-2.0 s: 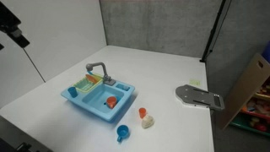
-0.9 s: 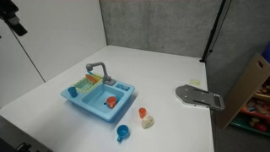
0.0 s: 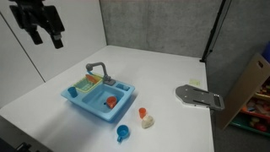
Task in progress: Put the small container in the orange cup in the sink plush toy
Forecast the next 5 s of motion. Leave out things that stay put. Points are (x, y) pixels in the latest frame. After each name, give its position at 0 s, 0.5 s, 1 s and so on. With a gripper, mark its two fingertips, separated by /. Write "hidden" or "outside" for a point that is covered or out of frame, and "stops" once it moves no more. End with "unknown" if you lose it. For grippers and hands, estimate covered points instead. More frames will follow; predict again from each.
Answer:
gripper: (59, 48)/(41, 45) (86, 62)/(71, 55) (99, 64)/(84, 57) (99, 64)/(86, 57) (111, 70)/(101, 61) (126, 77)/(117, 68) (137, 87)/(128, 77) (145, 100)/(136, 89) (145, 101)/(136, 90) (152, 105)/(142, 93) (155, 119)/(146, 105)

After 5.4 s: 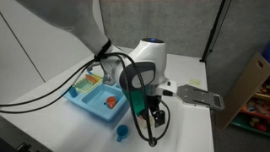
small cream plush bottle: (148, 122) (148, 122) (148, 122) (146, 121) (148, 120) (149, 120) (146, 118) (144, 117) (144, 114) (138, 104) (125, 97)
gripper: (157, 126)/(147, 112) (155, 126)/(144, 113) (154, 127)/(143, 114) (151, 120)/(146, 115) (151, 116)/(149, 114) (153, 116)/(151, 114) (150, 113)/(147, 110) (148, 113)/(145, 110) (148, 110)/(145, 108) (143, 98)/(140, 96) (127, 90)/(124, 88)

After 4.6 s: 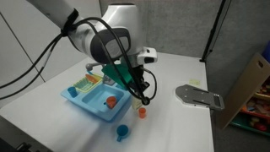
small cream plush bottle: (137, 101) (122, 96) (115, 98) (109, 98) (106, 95) (105, 92) (106, 88) (108, 89) (110, 92) (111, 94) (111, 95)
gripper: (140, 96)/(137, 94) (124, 89)/(121, 88) (111, 91)/(108, 90) (111, 91)/(108, 90) (108, 90)/(104, 89) (103, 84)/(100, 84) (106, 82)/(102, 81) (109, 81)/(106, 81) (111, 85)/(108, 85) (113, 87)/(110, 87) (113, 88)/(110, 88)

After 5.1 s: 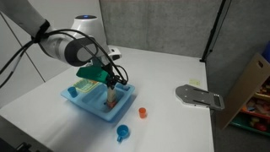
small cream plush bottle: (111, 95) (109, 101) (109, 104) stops
gripper: (113, 88)/(110, 88) (116, 89)/(107, 87) (117, 89)/(104, 86) (119, 88)/(105, 84) (120, 85)/(105, 81) (111, 83)/(96, 77) (102, 76)/(86, 71) (99, 76)/(83, 71) (97, 68)/(80, 63) (82, 55)/(64, 52) (70, 42)/(51, 38)

